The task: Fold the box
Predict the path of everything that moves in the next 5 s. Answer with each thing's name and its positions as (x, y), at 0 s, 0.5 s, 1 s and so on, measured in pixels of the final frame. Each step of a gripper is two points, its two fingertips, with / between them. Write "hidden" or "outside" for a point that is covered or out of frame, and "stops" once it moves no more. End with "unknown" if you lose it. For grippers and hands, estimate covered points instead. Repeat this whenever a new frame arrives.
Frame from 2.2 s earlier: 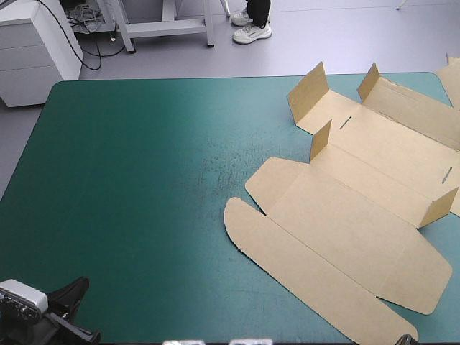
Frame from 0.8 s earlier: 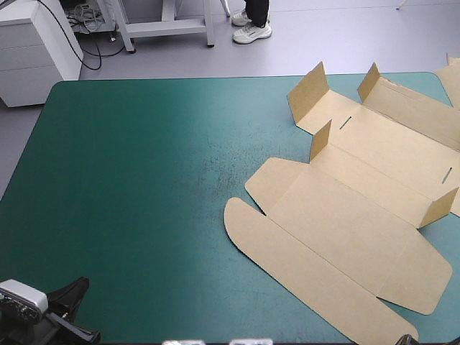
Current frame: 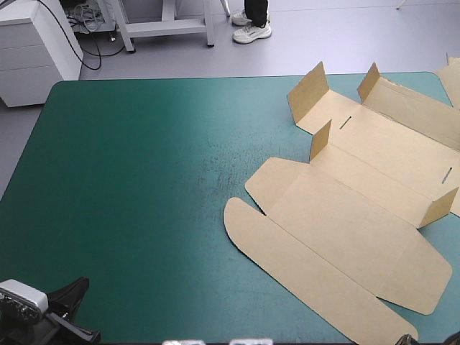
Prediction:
brown cardboard box: (363, 198) (363, 198) (363, 198) (363, 198) (358, 198) (325, 200) (287, 204) (267, 219) (251, 230) stops
right gripper: outside outside (449, 199)/(459, 209) (437, 203)/(448, 209) (425, 204)/(430, 206) (383, 173)/(388, 174) (331, 156)/(336, 154) (297, 160)/(300, 156) (266, 165)/(267, 161) (253, 170)/(254, 166) (252, 172)/(253, 159)

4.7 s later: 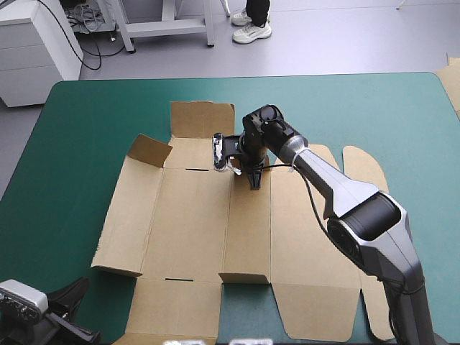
left gripper: (83, 278)/(88, 281) (83, 278)/(88, 281) (83, 278)/(88, 281) (83, 278)/(88, 281) (83, 278)/(88, 281) (83, 278)/(88, 281) (83, 278)/(88, 281) (83, 278)/(88, 281) (70, 273)/(101, 285) (71, 271)/(106, 285) (75, 247)/(112, 261)
right gripper: (252, 170)/(253, 165) (252, 174)/(252, 156) (250, 157)/(257, 139) (259, 144)/(275, 125) (296, 166)/(321, 141) (332, 227)/(358, 199) (346, 266)/(364, 248) (359, 268)/(364, 264) (363, 267)/(367, 262) stops

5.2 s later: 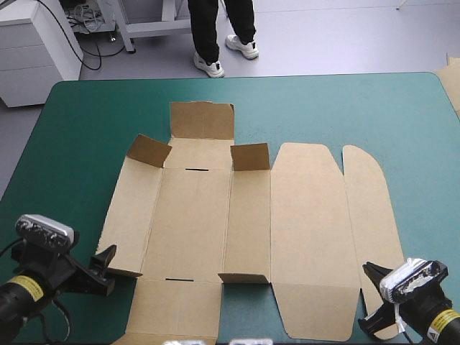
brown cardboard box: (247, 229) (247, 229) (247, 229) (247, 229) (247, 229) (247, 229) (247, 229) (248, 229) (248, 229) (246, 228) (236, 224)
left gripper: (77, 233)/(115, 247) (100, 214)/(129, 228) (104, 201)/(127, 212) (100, 201)/(104, 221) (104, 198)/(111, 218) (111, 207)/(118, 223) (119, 220)/(125, 230) (124, 228)/(130, 236) (128, 235)/(134, 242) (135, 227)/(140, 233) (145, 184)/(149, 189)

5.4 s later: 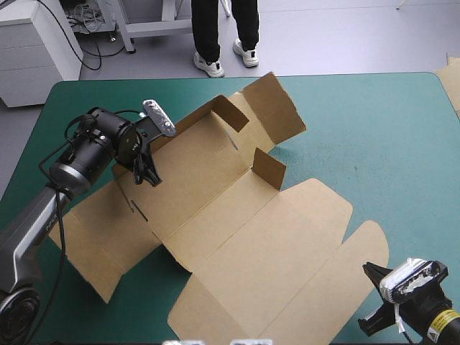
brown cardboard box: (229, 222) (243, 227) (241, 241) (240, 245) (245, 249) stops
left gripper: (152, 153)/(156, 157) (203, 135)/(204, 139) (208, 157)/(208, 162) (208, 165)/(209, 170) (214, 175)/(215, 179) stops
right gripper: (363, 267)/(367, 262) (363, 267)/(367, 262) (363, 267)/(367, 262) (363, 267)/(367, 262) (359, 269)/(375, 257) (369, 261)/(388, 249) (380, 251)/(402, 240) (383, 233)/(407, 223) (364, 193)/(388, 187) (346, 153)/(370, 150) (335, 135)/(359, 134)

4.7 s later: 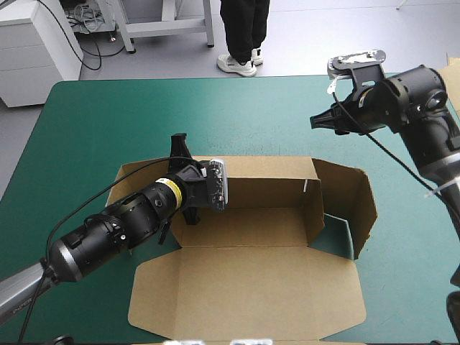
left gripper: (213, 174)/(214, 178) (213, 174)/(214, 178) (213, 168)/(216, 182) (212, 160)/(218, 188) (212, 160)/(218, 188) (212, 164)/(216, 192) (212, 167)/(215, 196) (213, 170)/(215, 199) (214, 176)/(217, 205) (215, 182)/(218, 211) (211, 177)/(215, 206)
right gripper: (336, 133)/(361, 132) (331, 138)/(355, 136) (326, 150)/(349, 147) (331, 174)/(353, 170) (338, 203)/(361, 198) (332, 217)/(346, 213) (326, 231)/(332, 228) (305, 236)/(311, 234) (295, 226)/(307, 224) (286, 216)/(303, 213) (284, 205)/(296, 204)

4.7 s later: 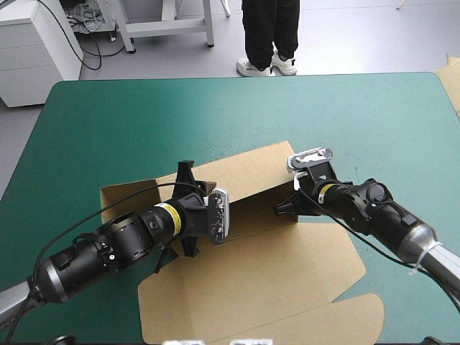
brown cardboard box: (241, 249) (237, 245) (236, 239) (236, 233) (244, 236) (269, 235) (273, 221) (276, 212) stops
left gripper: (216, 184)/(218, 213) (209, 174)/(213, 202) (203, 173)/(208, 199) (198, 179)/(203, 200) (202, 179)/(206, 197) (193, 150)/(198, 171) (150, 161)/(166, 175) (118, 187)/(138, 196) (115, 259)/(122, 263) (107, 267)/(113, 270) (103, 267)/(109, 270)
right gripper: (283, 212)/(301, 210) (285, 202)/(293, 200) (289, 194)/(294, 193) (296, 188)/(301, 188) (302, 188)/(307, 188) (323, 180)/(328, 179) (322, 160)/(327, 160) (321, 146)/(326, 146) (319, 149)/(326, 148) (321, 136)/(338, 134) (319, 140)/(340, 136)

